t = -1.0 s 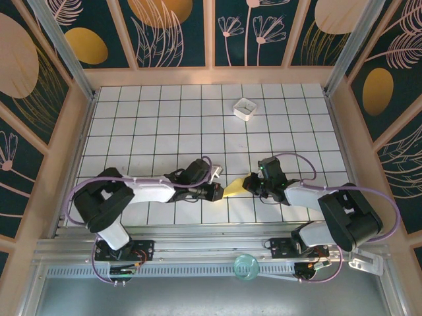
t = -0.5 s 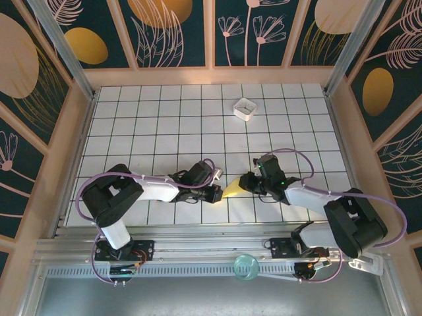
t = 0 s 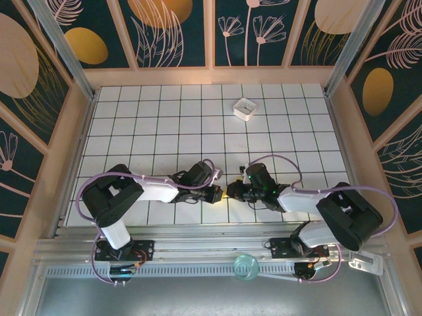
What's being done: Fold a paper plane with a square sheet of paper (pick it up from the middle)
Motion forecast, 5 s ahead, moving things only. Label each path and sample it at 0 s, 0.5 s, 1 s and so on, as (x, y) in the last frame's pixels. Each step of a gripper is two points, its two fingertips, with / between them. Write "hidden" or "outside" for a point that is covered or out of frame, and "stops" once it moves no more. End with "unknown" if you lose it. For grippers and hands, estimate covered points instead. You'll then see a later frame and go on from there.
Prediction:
yellow folded paper: (237, 185) (237, 185) (237, 185) (237, 185) (237, 185) (238, 185) (238, 185) (233, 180) (208, 153) (215, 171) (218, 176)
robot's left gripper: (221, 195)/(221, 196) (221, 195)/(221, 196) (221, 195)/(221, 195) (221, 195)/(221, 195) (221, 195)/(221, 195) (221, 195)/(221, 195) (221, 178)/(230, 180) (235, 177)/(237, 178) (211, 148)/(211, 148) (213, 171)/(221, 173) (194, 160)/(208, 159)
robot's right gripper: (226, 192)/(227, 192) (227, 196)/(227, 196) (237, 189)/(237, 190) (228, 193)/(228, 193) (241, 186)/(241, 186) (262, 181)/(262, 182) (251, 178)/(251, 178) (253, 185)/(253, 185) (250, 165)/(254, 167) (249, 168)/(253, 169) (226, 177)/(235, 178)

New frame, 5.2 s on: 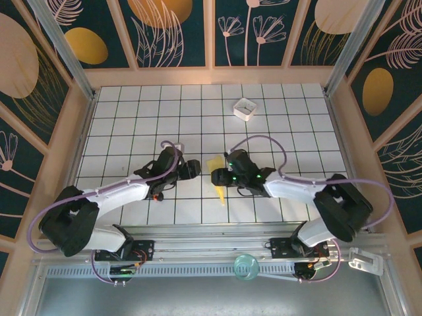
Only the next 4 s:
yellow folded paper: (218, 176) (224, 175) (230, 173) (231, 173) (229, 174) (227, 172) stops
robot's left gripper: (183, 167)/(197, 165) (183, 172)/(197, 170) (198, 175)/(209, 172) (219, 171)/(227, 168) (223, 174)/(224, 173) (212, 172)/(217, 169) (157, 140)/(174, 134) (109, 151)/(131, 144) (110, 149)/(133, 144)
robot's right gripper: (214, 177)/(225, 176) (214, 175)/(225, 173) (232, 168)/(232, 168) (235, 169)/(235, 169) (235, 169)/(235, 169) (240, 170)/(244, 171) (269, 139)/(286, 146) (294, 150)/(313, 157) (293, 139)/(313, 146)

